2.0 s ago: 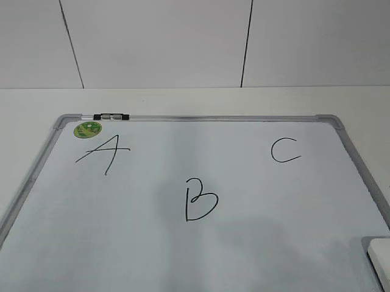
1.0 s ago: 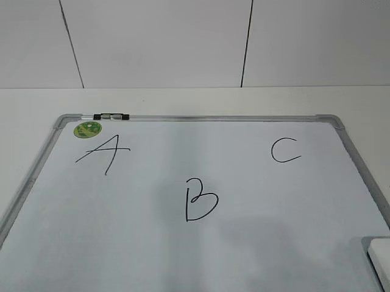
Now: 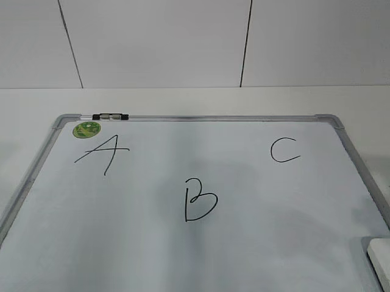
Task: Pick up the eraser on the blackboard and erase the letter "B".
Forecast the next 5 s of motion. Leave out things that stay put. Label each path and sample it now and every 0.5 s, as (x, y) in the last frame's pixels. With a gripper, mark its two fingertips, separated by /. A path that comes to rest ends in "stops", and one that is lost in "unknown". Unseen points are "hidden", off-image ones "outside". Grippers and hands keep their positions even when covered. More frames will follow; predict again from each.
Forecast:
robot's left gripper: outside outside (17, 151)/(32, 151) (36, 160)/(49, 160) (42, 171)/(55, 171) (47, 176)/(58, 176) (52, 175)/(53, 175) (52, 175)/(53, 175) (52, 175)/(53, 175) (53, 174)/(55, 174) (54, 173)/(56, 173)
robot's right gripper: outside outside outside outside outside outside outside outside outside outside outside/(153, 70)

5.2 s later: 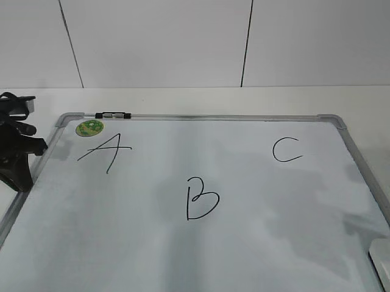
white eraser: (383, 265) (383, 265) (383, 265) (383, 265) (383, 265) (383, 265) (383, 265) (383, 265) (383, 265) (384, 260) (384, 240)
robot's right gripper: outside outside (387, 287)/outside outside outside outside outside (386, 288)/outside outside outside (387, 259)/outside

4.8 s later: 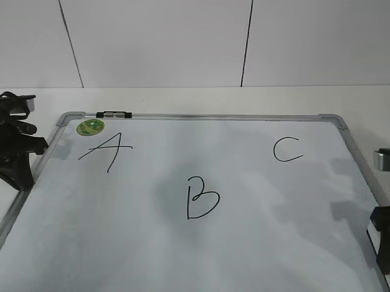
white eraser: (385, 253) (378, 220) (291, 191) (236, 186) (225, 187) (225, 187) (225, 184) (223, 180) (225, 182) (226, 185) (222, 189)
robot's right gripper: (387, 275)/outside (362, 221)/outside (269, 188)/(304, 183) (209, 183)/(239, 173) (205, 192)/(233, 180) (205, 191)/(233, 179) (198, 181)/(227, 169) (196, 166)/(226, 155) (200, 179)/(230, 166) (198, 179)/(229, 167) (193, 181)/(227, 168)

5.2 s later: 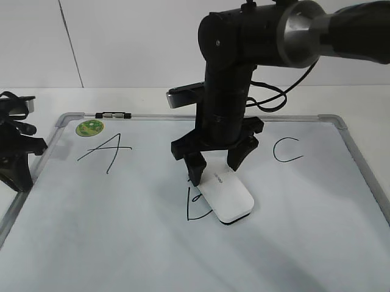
white eraser: (221, 190) (221, 190) (221, 190) (221, 191) (196, 210) (188, 212) (222, 183) (225, 183) (181, 213) (227, 168) (260, 132)
robot's right gripper: (193, 181)/(227, 168) (197, 192)/(231, 179) (199, 199)/(233, 187) (205, 197)/(234, 185) (181, 215)/(212, 201) (153, 238)/(185, 216) (220, 182)/(247, 171) (187, 201)/(215, 187) (163, 221)/(193, 204) (209, 183)/(237, 174) (222, 117)/(254, 111)

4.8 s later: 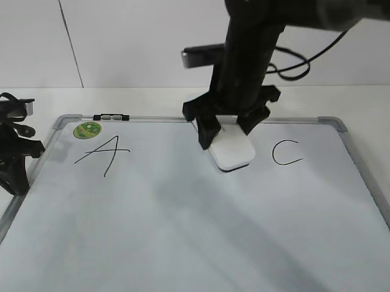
white eraser: (224, 139) (314, 121) (367, 165) (364, 176) (362, 181) (360, 184) (358, 187) stops
robot's left gripper: (51, 177)/(52, 177) (51, 177)/(52, 177) (52, 176)/(53, 176) (53, 176)/(54, 176) (53, 176)/(55, 176) (54, 176)/(55, 176) (54, 176)/(55, 176) (54, 177)/(55, 177) (46, 179)/(61, 179) (29, 144)/(46, 145) outside
robot's right gripper: (206, 146)/(235, 138) (290, 122)/(326, 120) (346, 167)/(385, 168) (342, 183)/(379, 183) (342, 187)/(378, 186) (342, 187)/(378, 186) (339, 186)/(381, 185) (330, 143)/(367, 144) (339, 115)/(376, 119) (367, 67)/outside outside

